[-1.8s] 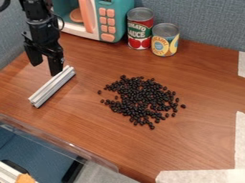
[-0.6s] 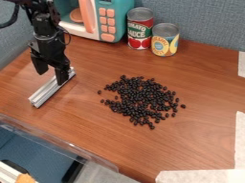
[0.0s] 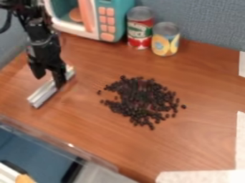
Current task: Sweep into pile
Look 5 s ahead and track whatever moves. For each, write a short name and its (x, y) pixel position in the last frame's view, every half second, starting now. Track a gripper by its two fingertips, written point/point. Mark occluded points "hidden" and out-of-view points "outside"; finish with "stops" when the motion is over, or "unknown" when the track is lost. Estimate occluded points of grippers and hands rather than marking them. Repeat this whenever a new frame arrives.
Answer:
silver aluminium bar: (52, 86) (52, 86) (52, 86) (72, 82) (100, 74) (122, 76) (143, 78) (148, 80) (129, 64) (101, 68) (83, 84)
black beans: (141, 100) (141, 100) (141, 100) (141, 100) (141, 100) (143, 101) (145, 102) (148, 103) stops
black robot gripper: (40, 77)/(60, 87) (45, 83)/(58, 89) (46, 84)/(57, 90) (67, 79)/(77, 85) (95, 72)/(105, 78) (117, 74)/(126, 80) (139, 76)/(148, 83) (143, 78)/(152, 86) (125, 61)/(133, 68) (96, 65)/(105, 71) (77, 82)/(88, 87)

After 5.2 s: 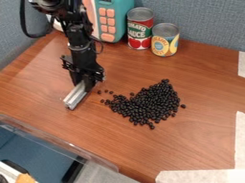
silver aluminium bar: (84, 88) (110, 91) (135, 94) (139, 88) (127, 76) (116, 75) (123, 69) (146, 67) (166, 73) (179, 83) (175, 85)
black beans: (148, 104) (154, 106) (160, 108) (163, 109) (164, 109) (164, 109) (164, 109) (164, 109) (164, 109) (165, 111) (167, 113)
black robot gripper: (78, 86)/(89, 91) (104, 90)/(116, 94) (130, 93)/(142, 98) (134, 87)/(145, 92) (122, 74)/(134, 79) (112, 73)/(121, 79) (120, 66)/(127, 73) (143, 64)/(149, 71) (164, 70)/(169, 78) (177, 80)/(182, 89) (172, 82)/(178, 91)

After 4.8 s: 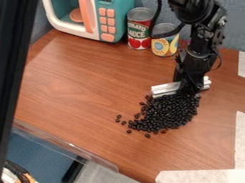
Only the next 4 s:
silver aluminium bar: (181, 87) (166, 81) (150, 74) (121, 97) (119, 108) (130, 111) (149, 110) (137, 106) (111, 96)
black beans: (167, 113) (167, 113) (168, 113) (168, 113) (169, 114) (170, 114) (175, 117) stops
black robot gripper: (179, 84)/(184, 94) (163, 78)/(169, 87) (147, 72)/(154, 80) (117, 95)/(127, 101) (115, 106)/(127, 111) (125, 110)/(138, 114) (144, 109)/(158, 112) (132, 105)/(145, 108) (106, 94)/(118, 98)

